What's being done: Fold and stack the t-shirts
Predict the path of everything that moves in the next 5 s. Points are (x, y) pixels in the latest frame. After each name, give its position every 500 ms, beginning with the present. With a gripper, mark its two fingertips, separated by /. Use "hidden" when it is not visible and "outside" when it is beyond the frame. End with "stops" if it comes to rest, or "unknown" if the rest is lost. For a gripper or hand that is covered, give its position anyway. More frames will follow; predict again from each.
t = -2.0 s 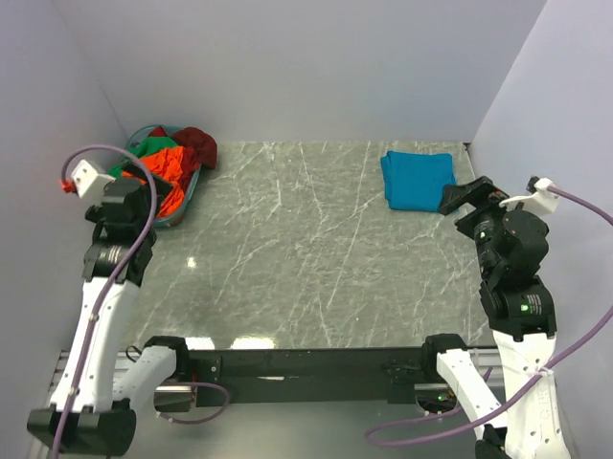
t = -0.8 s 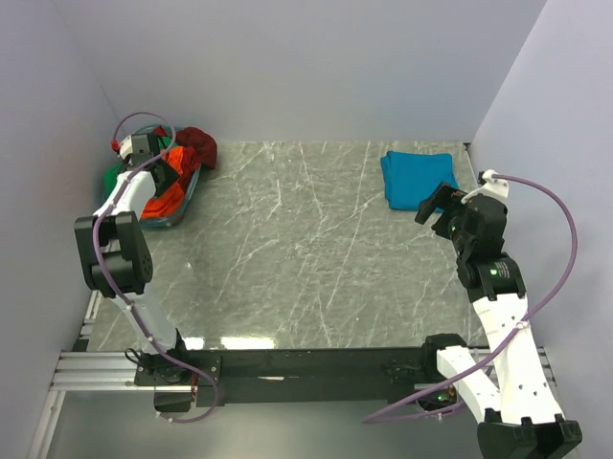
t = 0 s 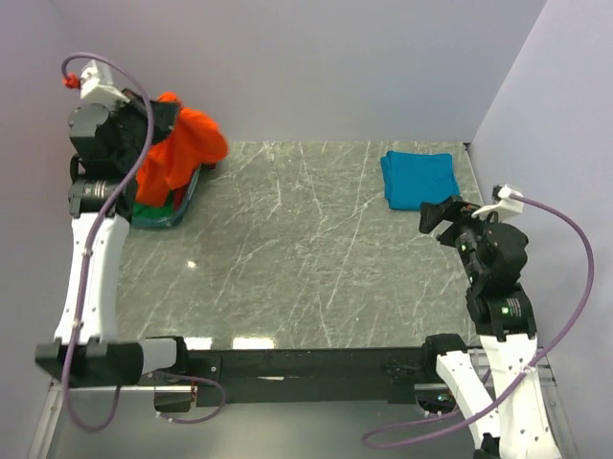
orange t-shirt: (176, 150) (291, 194) (317, 232) (319, 238) (319, 238) (317, 238) (309, 237) (304, 216) (297, 223) (316, 248) (314, 257)
robot's left gripper: (177, 104)/(177, 104) (274, 118)/(275, 118) (227, 213)/(254, 197) (250, 268)/(277, 259) (271, 270)/(279, 267) (274, 258)/(274, 258) (258, 222)/(258, 222) (186, 147)/(186, 147) (132, 164)/(132, 164) (212, 199)/(212, 199) (222, 214)/(246, 200)
robot's right gripper: (423, 201)/(453, 210) (424, 202)/(454, 211) (397, 220)/(425, 229) (341, 288)/(367, 290) (332, 293)/(357, 295) (332, 297)/(335, 297) (372, 252)/(372, 252) (475, 186)/(475, 186) (511, 202)/(511, 202) (434, 221)/(434, 221) (410, 231)/(410, 231)

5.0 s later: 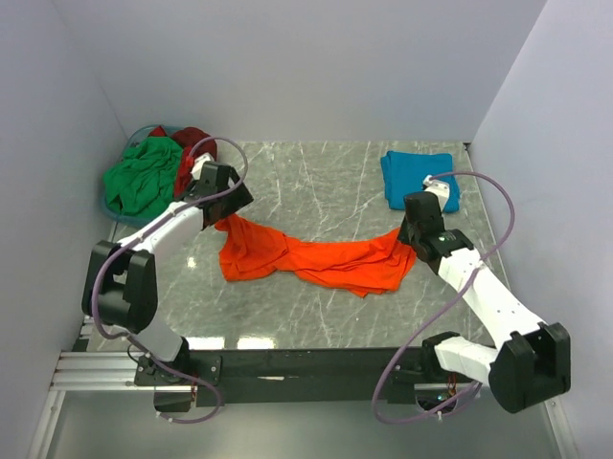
orange t-shirt: (314, 257) (314, 257) (314, 257) (314, 257) (316, 257) (319, 250) (311, 206) (287, 224) (284, 257) (290, 258) (291, 259)
robot's left gripper: (222, 214)/(247, 199) (224, 259)/(251, 243) (236, 264)/(251, 256) (239, 257)/(247, 253) (246, 250)/(246, 250) (239, 217)/(239, 217) (177, 136)/(177, 136) (108, 133)/(108, 133) (218, 165)/(218, 165) (207, 190)/(234, 174) (256, 240)/(282, 234)
robot's right gripper: (409, 231)/(409, 231) (406, 230)/(406, 230) (405, 230)/(405, 230) (406, 230)/(406, 230) (407, 230)/(407, 230) (417, 218)/(417, 218) (492, 173)/(492, 173) (538, 197)/(538, 197) (433, 213)/(433, 213) (412, 223)/(421, 227) (413, 219)/(437, 230)

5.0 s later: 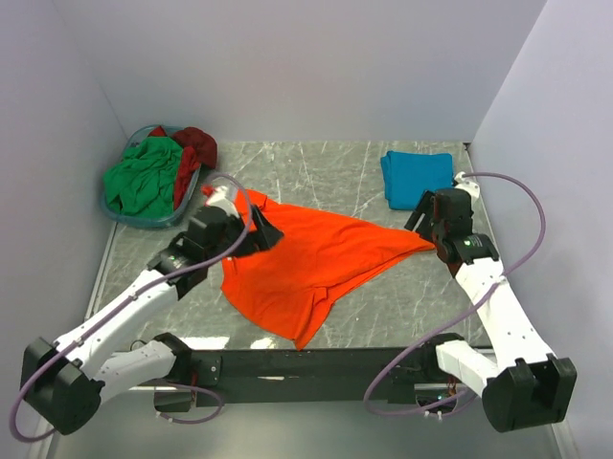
orange t-shirt: (291, 259) (291, 259) (291, 259) (291, 259) (291, 259) (292, 253) (295, 245) (295, 245) (295, 245) (294, 244) (302, 234)
robot's left gripper: (256, 240)/(282, 234) (297, 300)/(325, 301) (293, 336)/(326, 337) (287, 339)/(315, 337) (295, 337)/(304, 337) (278, 310)/(278, 310) (219, 253)/(219, 253) (227, 266)/(227, 266) (227, 264)/(227, 264) (229, 268)/(229, 268) (215, 218)/(215, 218)
robot's right gripper: (413, 219)/(437, 230) (412, 223)/(436, 234) (408, 225)/(432, 236) (406, 224)/(430, 235) (406, 226)/(430, 236) (408, 226)/(432, 237) (409, 244)/(431, 257) (397, 280)/(416, 291) (392, 288)/(407, 296) (396, 287)/(403, 290) (409, 228)/(409, 228)

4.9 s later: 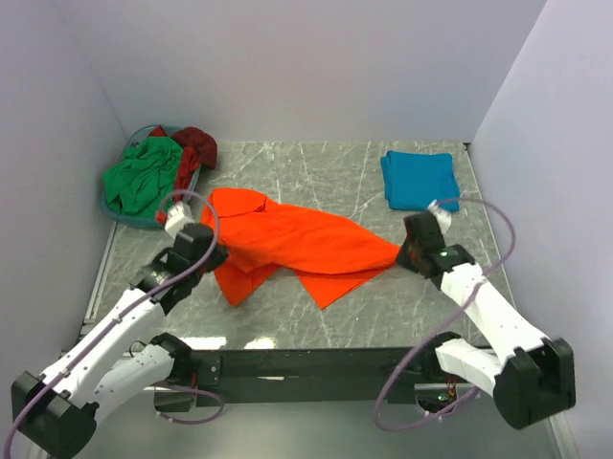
orange t-shirt: (291, 243) (330, 211) (280, 231) (297, 268) (304, 282) (307, 273) (307, 273) (307, 278) (307, 282) stops
robot's left gripper: (224, 247)/(224, 247) (173, 155)/(173, 155) (62, 118)/(62, 118) (171, 109)/(171, 109) (249, 189)/(249, 189) (257, 176)/(257, 176) (250, 191)/(250, 191) (241, 216)/(241, 216) (234, 233)/(234, 233) (240, 254)/(240, 254) (242, 256)/(242, 256)
robot's right gripper: (403, 259)/(403, 259) (447, 183)/(447, 183) (522, 197)/(522, 197) (467, 189)/(467, 189) (409, 223)/(409, 223) (406, 205)/(406, 205) (408, 210)/(408, 210) (416, 217)/(416, 217) (418, 219)/(418, 219) (418, 222)/(418, 222) (418, 242)/(428, 246)

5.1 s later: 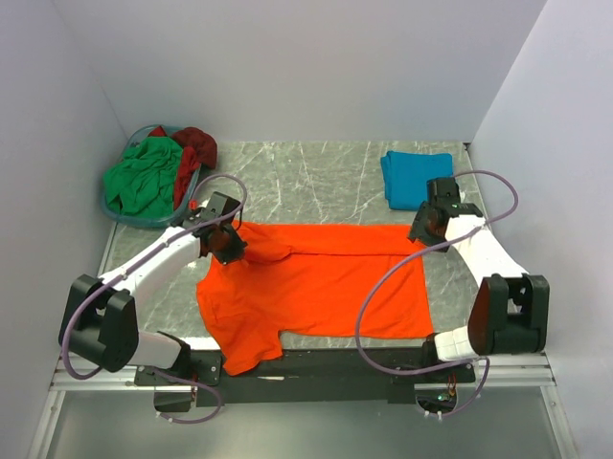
robot's left gripper: (242, 256)/(242, 256) (245, 241)/(245, 241) (247, 228)/(247, 228) (246, 227)/(246, 227) (246, 229)/(246, 229) (246, 232)/(246, 232) (245, 234)/(245, 234) (239, 243)/(239, 243) (234, 266)/(234, 266) (215, 288)/(238, 265) (225, 252)/(247, 231)
robot's right gripper: (415, 241)/(433, 248) (371, 232)/(395, 235) (282, 249)/(300, 245) (256, 252)/(273, 250) (259, 251)/(274, 250) (263, 253)/(271, 253) (271, 250)/(271, 250) (274, 256)/(274, 256) (278, 270)/(278, 270) (276, 284)/(297, 279) (316, 247)/(343, 247)

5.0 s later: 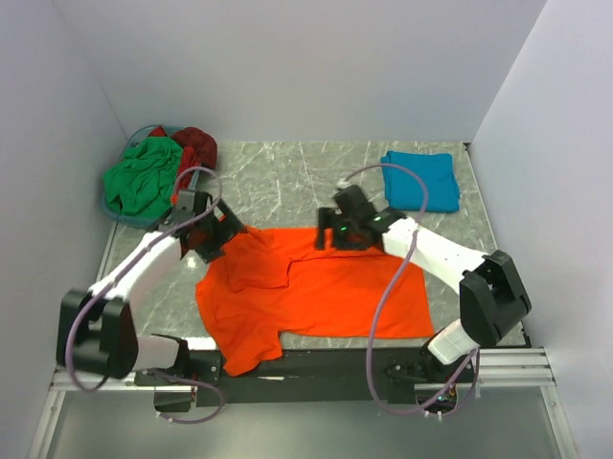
orange t-shirt: (307, 287) (306, 283) (300, 269) (299, 260) stops
robot's left gripper: (225, 252)/(247, 231) (239, 234)/(259, 215) (234, 216)/(252, 196) (228, 206)/(247, 186) (216, 279)/(241, 258) (215, 334)/(238, 310) (219, 344)/(237, 327) (230, 339)/(230, 338) (232, 327)/(232, 327) (232, 320)/(232, 320) (231, 316)/(231, 316)
robot's right gripper: (316, 247)/(343, 247) (369, 240)/(393, 247) (374, 230)/(397, 238) (374, 218)/(398, 227) (384, 223)/(410, 233) (387, 229)/(413, 239) (388, 230)/(414, 241) (390, 237)/(415, 248) (390, 281)/(413, 297) (396, 298)/(414, 319) (402, 308)/(408, 315)

